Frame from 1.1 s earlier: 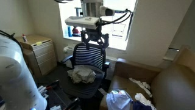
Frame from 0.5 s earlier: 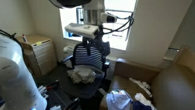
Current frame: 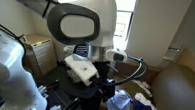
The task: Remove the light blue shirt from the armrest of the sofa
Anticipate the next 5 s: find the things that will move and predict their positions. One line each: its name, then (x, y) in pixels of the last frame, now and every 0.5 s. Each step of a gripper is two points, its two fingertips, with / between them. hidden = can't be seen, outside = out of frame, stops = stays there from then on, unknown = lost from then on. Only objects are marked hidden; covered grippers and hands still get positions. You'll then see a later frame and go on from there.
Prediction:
light blue shirt: (119, 101) (119, 101) (119, 101) (119, 101) (119, 101) (119, 101) (119, 101) (119, 101) (119, 101) (118, 100) (116, 98)
gripper: (106, 100)/(93, 87) (113, 88)/(100, 78) (115, 88)/(108, 78) (110, 94)/(104, 84) (106, 104)/(101, 94) (113, 100)/(106, 92) (121, 104)/(114, 95) (117, 105)/(113, 98) (115, 100)/(114, 98) (129, 76)/(129, 75) (129, 72)/(129, 71)

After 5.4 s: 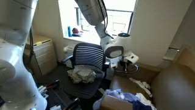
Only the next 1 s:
light blue shirt: (114, 97) (101, 100) (93, 107)
gripper: (126, 76)/(125, 73) (124, 80)/(122, 75) (123, 85)/(120, 78)

